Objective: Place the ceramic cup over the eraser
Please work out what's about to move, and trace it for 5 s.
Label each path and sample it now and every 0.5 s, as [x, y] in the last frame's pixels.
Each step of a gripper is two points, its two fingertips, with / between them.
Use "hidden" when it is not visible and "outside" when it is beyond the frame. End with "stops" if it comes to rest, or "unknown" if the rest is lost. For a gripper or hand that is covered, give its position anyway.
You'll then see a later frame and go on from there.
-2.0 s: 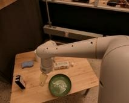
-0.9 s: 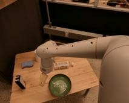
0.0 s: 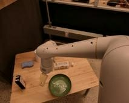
robot's right gripper: [50, 72]/[43, 85] [50, 72]/[43, 85] [53, 69]/[46, 82] [54, 57]/[47, 68] [52, 51]/[43, 61] [53, 53]/[44, 62] [53, 53]/[43, 62] [48, 49]/[39, 59] [44, 48]/[36, 57] [42, 48]/[34, 57] [42, 48]/[34, 57]

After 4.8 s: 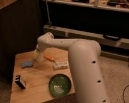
white ceramic cup: [38, 56] [38, 56] [38, 56] [38, 56] [38, 56] [39, 55] [38, 52] [36, 54] [30, 61] [23, 67] [18, 71]
robot's right gripper: [42, 49]/[34, 57] [41, 48]/[34, 57] [41, 50]/[34, 58] [39, 52]/[34, 58] [37, 54]/[36, 55] [38, 54]/[38, 55] [37, 49]/[36, 50] [35, 54]/[35, 55] [28, 61]/[28, 62] [22, 65]/[22, 66] [16, 72]/[16, 73]

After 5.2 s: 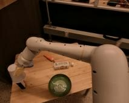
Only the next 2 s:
white ceramic cup: [16, 74] [16, 75] [16, 77] [17, 79] [18, 81]
robot's right gripper: [15, 72]/[15, 73] [15, 74]/[15, 75] [15, 76]/[15, 77] [15, 74]/[16, 83] [15, 71]/[17, 85]

